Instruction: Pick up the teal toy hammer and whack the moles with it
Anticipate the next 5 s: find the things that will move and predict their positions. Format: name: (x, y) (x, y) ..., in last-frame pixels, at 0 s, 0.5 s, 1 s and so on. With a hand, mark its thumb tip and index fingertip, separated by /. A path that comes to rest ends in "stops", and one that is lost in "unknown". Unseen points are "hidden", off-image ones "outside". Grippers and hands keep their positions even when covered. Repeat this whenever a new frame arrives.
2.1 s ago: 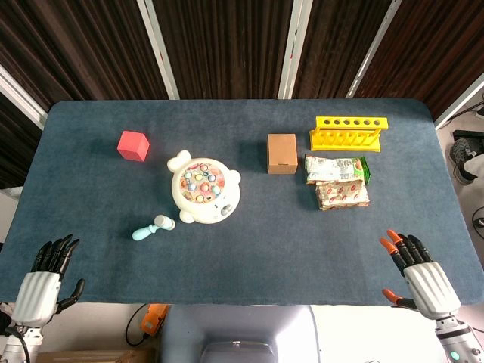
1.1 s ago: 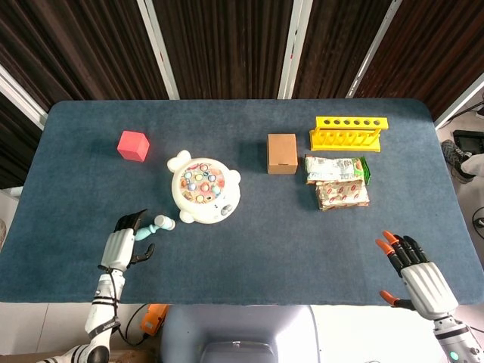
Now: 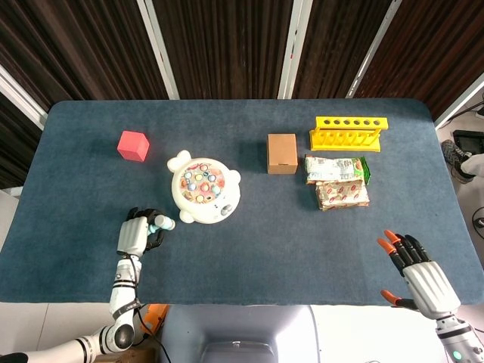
teal toy hammer: (154, 228) (154, 228) (155, 228) (154, 225) (151, 220) (148, 213) (155, 194) (173, 183) (182, 181) (186, 183) (190, 183)
left robot hand: (162, 231)/(160, 212) (161, 230)/(158, 213) (160, 230)/(157, 215) (159, 228)/(155, 213) (155, 224)/(151, 209) (151, 216)/(147, 202) (158, 198)/(154, 184) (176, 189)/(172, 176) (185, 187)/(181, 171) (188, 188)/(185, 172) (193, 188)/(190, 172)

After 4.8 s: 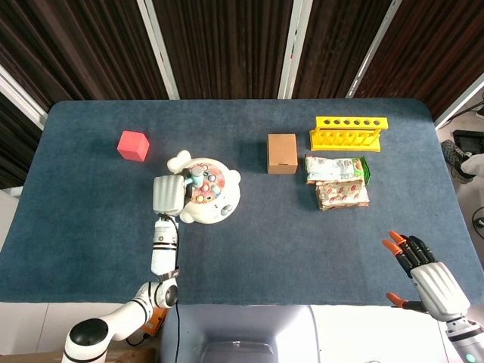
teal toy hammer: (188, 181) (194, 185) (189, 191) (174, 206) (164, 221) (163, 225) (159, 237) (166, 238) (163, 228) (158, 229) (157, 228)
left robot hand: (190, 186)/(187, 170) (197, 190)/(194, 174) (190, 195)/(188, 180) (176, 209)/(173, 194) (165, 225)/(163, 209) (164, 230)/(163, 213) (161, 243)/(162, 219) (166, 244)/(169, 222) (164, 234)/(167, 210) (159, 236)/(157, 214) (155, 234)/(158, 212)
right robot hand: (387, 294)/(383, 241) (388, 294)/(384, 240) (387, 295)/(382, 242) (384, 296)/(378, 244) (381, 299)/(374, 246) stops

